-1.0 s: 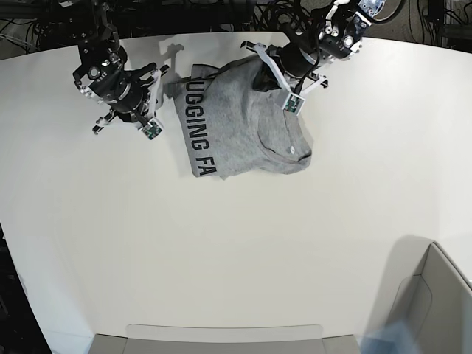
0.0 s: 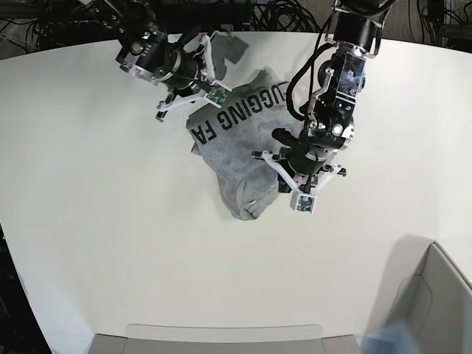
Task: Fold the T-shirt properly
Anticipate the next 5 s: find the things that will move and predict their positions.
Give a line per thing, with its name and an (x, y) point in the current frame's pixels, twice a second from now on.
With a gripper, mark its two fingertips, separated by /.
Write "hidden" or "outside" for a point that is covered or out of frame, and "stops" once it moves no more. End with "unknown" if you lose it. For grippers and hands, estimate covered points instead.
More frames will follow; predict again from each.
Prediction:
grey printed T-shirt: (257, 144) (257, 144) (262, 150) (273, 164) (275, 167) (289, 171) (343, 168) (381, 162) stops
robot's left gripper: (279, 184)/(278, 184) (253, 128)/(252, 128) (232, 88)/(232, 88) (270, 105)/(270, 105) (234, 148)/(233, 148) (265, 154)/(265, 154) (353, 139)/(352, 139) (355, 142)/(355, 142) (335, 131)/(334, 131) (332, 126)/(331, 126) (366, 113)/(365, 113)
robot's right gripper: (211, 94)/(211, 94) (148, 141)/(148, 141) (200, 121)/(200, 122) (205, 114)/(205, 114) (138, 120)/(138, 120) (140, 111)/(140, 111) (142, 115)/(142, 115) (156, 109)/(156, 110) (156, 109)/(156, 109) (156, 110)/(156, 110) (158, 114)/(158, 114)

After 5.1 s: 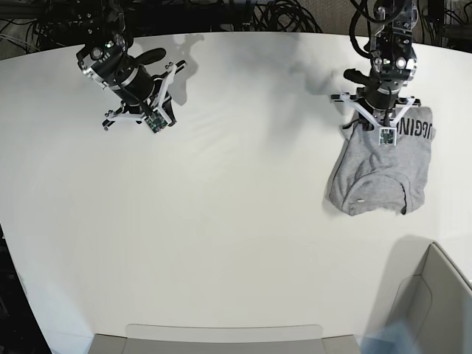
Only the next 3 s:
robot's left gripper: (360, 121)/(360, 121) (367, 63)/(367, 63) (381, 2)/(381, 2) outside outside outside outside
robot's right gripper: (167, 123)/(167, 123) (168, 43)/(167, 44) outside outside outside outside outside

